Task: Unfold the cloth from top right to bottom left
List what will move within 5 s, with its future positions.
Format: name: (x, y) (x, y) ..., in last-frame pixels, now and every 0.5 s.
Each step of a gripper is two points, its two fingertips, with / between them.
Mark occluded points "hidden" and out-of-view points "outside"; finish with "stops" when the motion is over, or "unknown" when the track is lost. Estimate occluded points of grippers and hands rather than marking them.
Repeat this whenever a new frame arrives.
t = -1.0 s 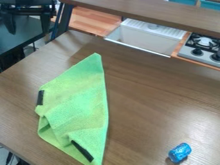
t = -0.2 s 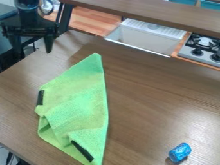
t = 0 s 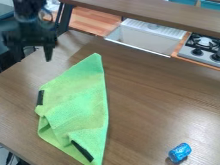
black robot gripper: (18, 62)/(48, 61) (22, 81)/(51, 80) (23, 91)/(51, 91) (14, 98)/(42, 97) (9, 102)/(37, 101) (13, 100)/(41, 99) (20, 103)/(47, 102) (27, 102)/(48, 103) (42, 103)/(47, 103) (45, 99)/(49, 98) (63, 88)/(67, 88)

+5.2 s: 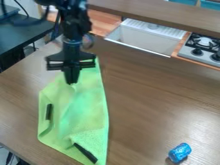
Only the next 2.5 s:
green cloth: (76, 111) (77, 112) (85, 111) (96, 112) (106, 112) (110, 112)
red toy block: hidden (67, 109) (67, 109) (67, 109) (69, 108) (72, 108)
black robot gripper: (70, 84)/(74, 83) (102, 85)/(106, 84) (127, 87)/(131, 87) (146, 87)/(150, 86) (162, 84)/(166, 84) (164, 86)/(173, 84)

